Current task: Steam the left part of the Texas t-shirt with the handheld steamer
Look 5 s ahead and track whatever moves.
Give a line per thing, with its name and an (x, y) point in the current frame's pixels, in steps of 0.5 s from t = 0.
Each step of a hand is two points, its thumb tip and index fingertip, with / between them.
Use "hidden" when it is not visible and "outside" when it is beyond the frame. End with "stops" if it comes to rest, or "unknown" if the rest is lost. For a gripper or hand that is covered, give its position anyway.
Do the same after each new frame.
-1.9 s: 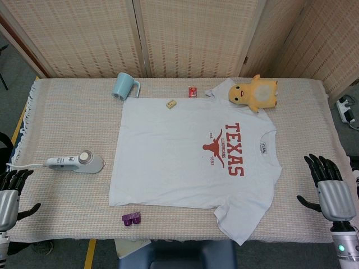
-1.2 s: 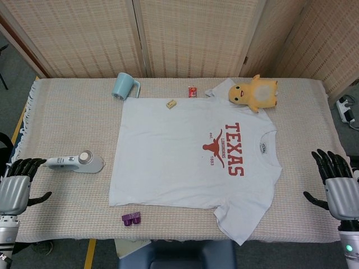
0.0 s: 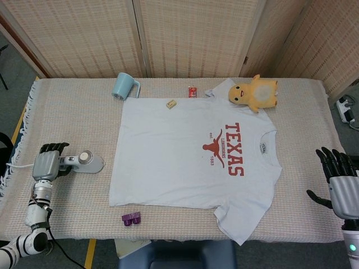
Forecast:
white handheld steamer: (77, 163) (77, 163) (79, 160) (89, 157) (116, 158) (130, 161) (127, 158) (120, 157) (135, 170) (125, 171) (112, 162)
left robot hand: (71, 166)/(69, 144) (72, 166)/(70, 150) (74, 163)/(71, 152) (84, 160)/(81, 150) (107, 160)/(108, 148) (124, 162)/(124, 151) (121, 159)/(121, 149) (113, 159)/(114, 148) (128, 170)/(132, 160) (119, 172)/(122, 161) (104, 164)/(107, 153)
right robot hand: (307, 191)/(316, 150) (306, 191)/(315, 150) (304, 191)/(311, 150) (290, 194)/(290, 158) (268, 192)/(251, 173) (262, 194)/(246, 177) (259, 195)/(243, 179) (258, 195)/(242, 179) (258, 197)/(243, 180) (259, 199)/(247, 178) (260, 203)/(251, 177)

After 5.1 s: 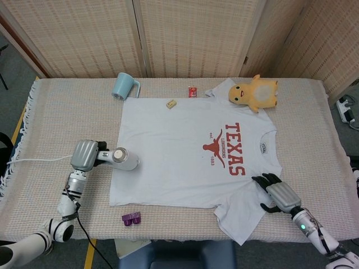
white handheld steamer: (112, 159) (138, 162) (131, 167) (109, 167) (128, 175) (149, 179) (133, 159) (105, 148) (88, 151) (84, 156) (84, 156)
left robot hand: (104, 162)/(107, 150) (130, 164)/(133, 153) (124, 169)/(127, 159) (101, 170)/(104, 159) (119, 176)/(124, 166) (141, 178)/(147, 168) (126, 159)/(130, 149) (99, 151)/(100, 140) (81, 154)/(80, 138) (80, 159)/(74, 125) (62, 164)/(52, 130)
right robot hand: (261, 204)/(252, 178) (262, 198)/(252, 179) (264, 196)/(252, 179) (264, 196)/(252, 178) (265, 195)/(254, 178) (267, 195)/(255, 178) (267, 195)/(256, 177) (267, 194)/(256, 176) (268, 191)/(257, 173) (272, 188)/(263, 166) (281, 194)/(284, 155)

